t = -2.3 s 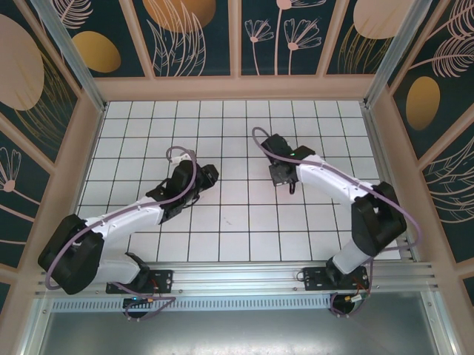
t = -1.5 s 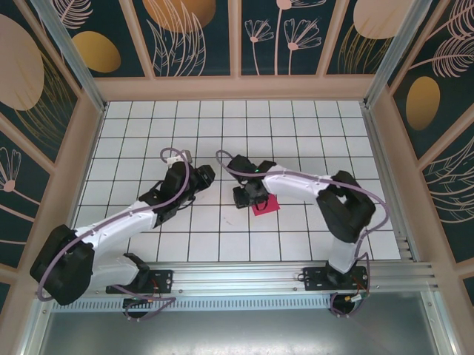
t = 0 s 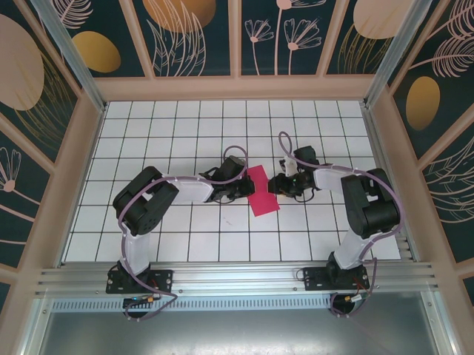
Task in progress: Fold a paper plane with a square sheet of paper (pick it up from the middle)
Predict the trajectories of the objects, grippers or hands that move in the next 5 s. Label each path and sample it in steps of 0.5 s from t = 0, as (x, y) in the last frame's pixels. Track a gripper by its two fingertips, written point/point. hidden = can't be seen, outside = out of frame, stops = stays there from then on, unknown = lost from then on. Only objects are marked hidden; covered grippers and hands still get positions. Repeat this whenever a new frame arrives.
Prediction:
robot's left gripper: (251, 190)/(253, 189) (251, 191)/(253, 190) (252, 191)/(253, 190) (251, 189)/(258, 190) (261, 207)/(273, 216) (260, 202)/(273, 212) (264, 204)/(264, 204) (261, 206)/(262, 206) (261, 206)/(262, 206) (257, 201)/(257, 201) (254, 194)/(255, 194)
robot's right gripper: (268, 191)/(274, 192) (266, 194)/(272, 195) (266, 198)/(270, 200) (268, 197)/(268, 198) (267, 197)/(268, 197) (267, 196)/(267, 196) (267, 195)/(267, 195) (270, 183)/(274, 186) (259, 178)/(260, 178) (257, 182)/(258, 182) (257, 181)/(257, 181)

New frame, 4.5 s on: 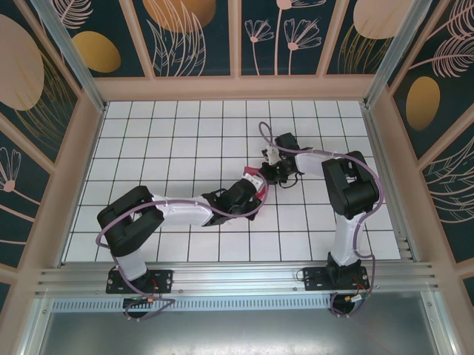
robot's left gripper: (257, 201)/(257, 201) (254, 194)/(255, 194) (252, 194)/(252, 194) stops
robot's right gripper: (257, 182)/(258, 182) (257, 181)/(257, 181) (256, 181)/(257, 181) (256, 181)/(257, 182) (256, 181)/(257, 182) (256, 181)/(257, 181) (257, 176)/(260, 177) (266, 187)/(267, 188) (261, 188)/(262, 188) (261, 190)/(262, 191) (264, 186)/(264, 186)

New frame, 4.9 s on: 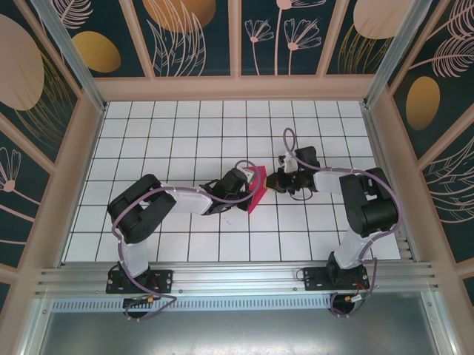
robot's right gripper: (264, 185)/(264, 185) (265, 190)/(265, 190) (267, 187)/(267, 187) (266, 185)/(267, 185) (259, 192)/(259, 192) (259, 194)/(259, 195) (257, 197)/(257, 197) (254, 200)/(254, 200) (254, 202)/(255, 202) (251, 207)/(251, 207) (249, 206)/(249, 206)

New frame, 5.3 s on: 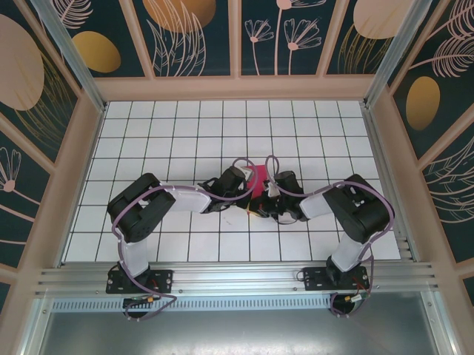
robot's left gripper: (249, 195)/(249, 195) (249, 195)/(249, 195) (249, 195)/(249, 195) (249, 195)/(249, 195) (249, 195)/(249, 195) (249, 195)/(249, 195) (249, 195)/(249, 195) (241, 188)/(250, 191) (255, 185)/(255, 185) (250, 192)/(250, 192) (250, 193)/(250, 193)
robot's right gripper: (247, 209)/(247, 209) (247, 209)/(247, 209) (249, 209)/(249, 209) (258, 187)/(258, 187) (261, 187)/(261, 187) (262, 184)/(262, 184) (264, 182)/(265, 182) (264, 183)/(264, 183) (264, 182)/(264, 183) (264, 182)/(265, 182) (258, 192)/(258, 192)

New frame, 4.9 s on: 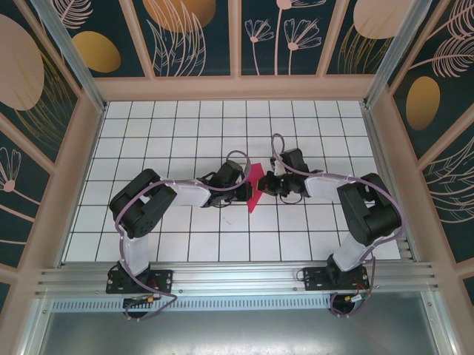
robot's left gripper: (250, 193)/(250, 193) (250, 193)/(250, 193) (250, 193)/(250, 193) (250, 193)/(250, 193) (250, 193)/(250, 193) (247, 192)/(249, 192) (243, 192)/(244, 192) (244, 193)/(244, 193) (238, 188)/(245, 189) (244, 199)/(255, 203) (244, 198)/(255, 203)
robot's right gripper: (257, 187)/(258, 188) (258, 196)/(258, 197) (255, 206)/(255, 206) (251, 206)/(251, 206) (253, 207)/(254, 207) (266, 179)/(272, 181) (263, 181)/(268, 184) (259, 182)/(263, 184) (257, 184)/(258, 184) stops

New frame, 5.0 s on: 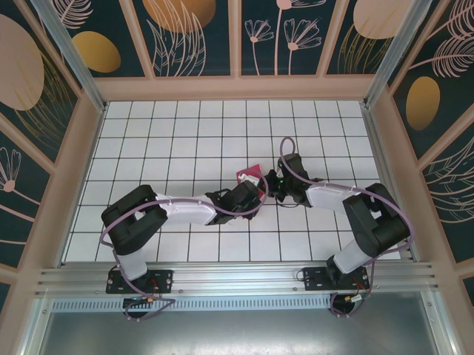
robot's left gripper: (244, 198)/(255, 203) (247, 198)/(252, 201) (248, 201)/(249, 202) (248, 204)/(249, 205) (247, 201)/(247, 201) stops
robot's right gripper: (258, 186)/(258, 186) (258, 185)/(259, 186) (262, 183)/(264, 185) (260, 183)/(264, 186) (264, 185)/(266, 186) (257, 195)/(258, 195) stops

